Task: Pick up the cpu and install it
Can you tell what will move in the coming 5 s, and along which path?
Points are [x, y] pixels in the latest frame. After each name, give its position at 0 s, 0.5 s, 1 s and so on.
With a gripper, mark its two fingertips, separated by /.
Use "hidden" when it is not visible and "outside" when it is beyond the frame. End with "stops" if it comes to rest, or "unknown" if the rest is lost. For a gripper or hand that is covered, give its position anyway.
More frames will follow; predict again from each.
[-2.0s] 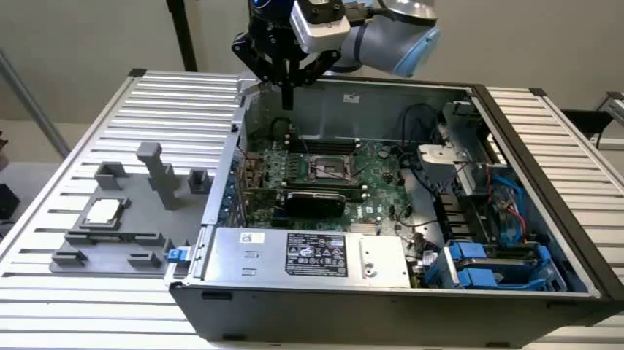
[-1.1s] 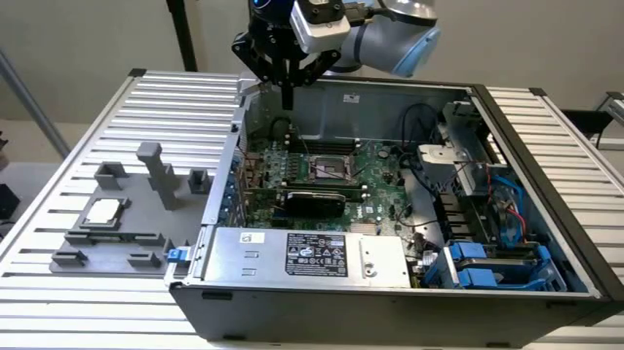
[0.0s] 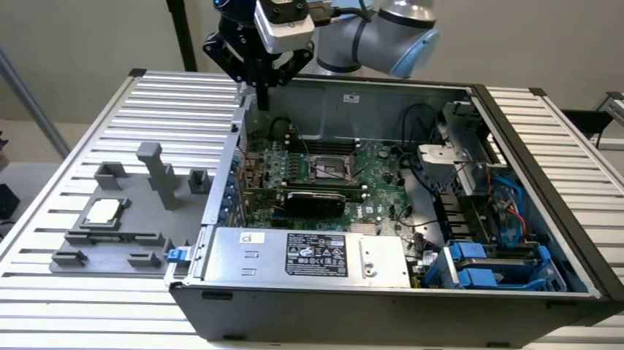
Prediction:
gripper: [269, 108]/[269, 108] [252, 109]/[252, 109] [235, 109]/[234, 109] [218, 109]/[217, 109] [197, 108]/[197, 108] [180, 108]/[179, 108] [163, 109]/[163, 109] [147, 111]/[146, 111] [131, 114]/[130, 114] [115, 116]/[114, 116] [99, 119]/[99, 119]

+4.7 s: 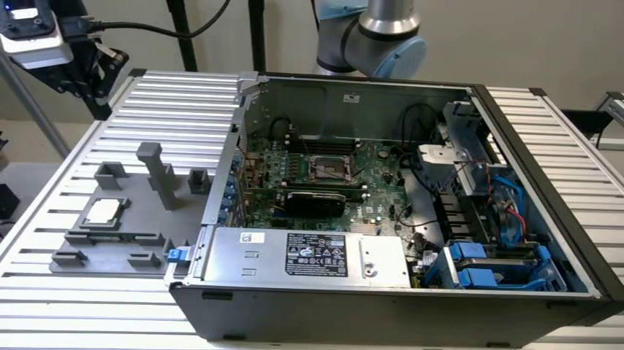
gripper: [108, 118]/[108, 117] [93, 121]/[93, 120] [79, 125]/[78, 125] [70, 132]/[70, 132] [63, 140]/[62, 140] [60, 143]/[60, 143] [60, 143]/[60, 143] [60, 143]/[60, 143] [63, 143]/[58, 143] [70, 143]/[50, 142] [77, 143]/[41, 140]

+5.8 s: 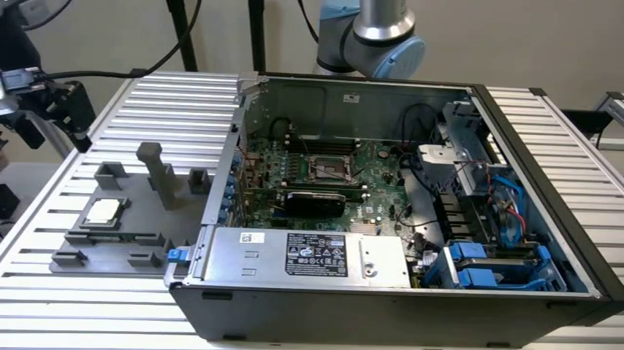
gripper: [85, 149]/[42, 146] [88, 154]/[45, 151] [91, 159]/[49, 156] [95, 163]/[53, 160] [99, 167]/[57, 165] [101, 173]/[59, 171] [102, 179]/[61, 177] [104, 185]/[63, 183] [107, 190]/[66, 188] [110, 194]/[70, 192] [112, 198]/[73, 196]

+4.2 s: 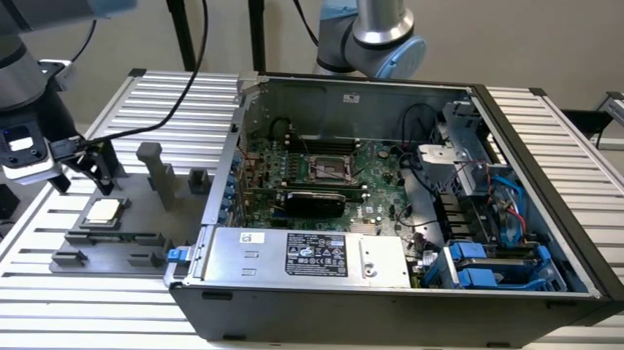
gripper: [108, 192]/[68, 190] [111, 196]/[71, 194] [113, 199]/[74, 198] [115, 203]/[77, 201] [118, 206]/[80, 204] [119, 207]/[82, 205] [119, 208]/[82, 206] [121, 211]/[85, 209] stops

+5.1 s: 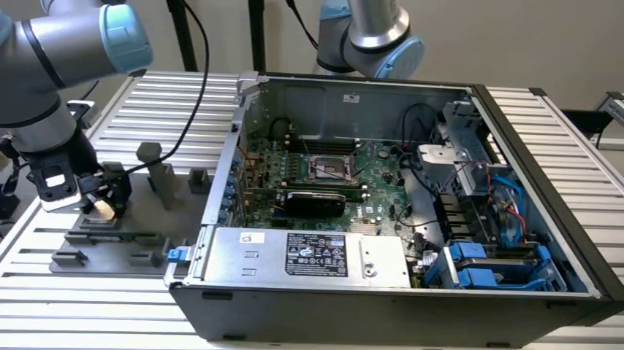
square silver CPU: [103, 211] [103, 211] [101, 208] [97, 202] [88, 194] [81, 185] [74, 175] [69, 166] [66, 155] [69, 143] [76, 130]
gripper: [122, 214]/[91, 212] [121, 214]/[92, 212] [119, 213]/[93, 211] [115, 207]/[89, 205] [110, 199]/[82, 197] [104, 190]/[76, 188] [99, 180]/[69, 178] [93, 170]/[63, 168] [90, 159]/[58, 157] [94, 147]/[60, 145] [101, 135]/[67, 133]

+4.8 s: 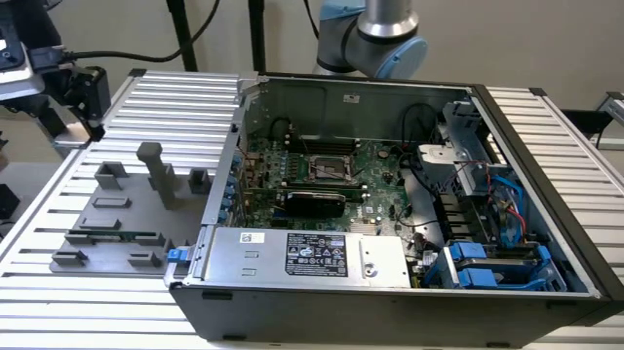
square silver CPU: [72, 135] [83, 122] [95, 111] [111, 104] [128, 101] [147, 100] [167, 100] [187, 99] [207, 98] [227, 98] [245, 99]
gripper: [98, 140]/[64, 138] [108, 127]/[72, 125] [119, 114]/[83, 112] [134, 106]/[97, 103] [153, 104]/[116, 102] [172, 104]/[135, 101] [190, 104]/[154, 101] [209, 103]/[173, 101] [228, 103]/[192, 100] [247, 103]/[212, 100] [265, 103]/[231, 101]

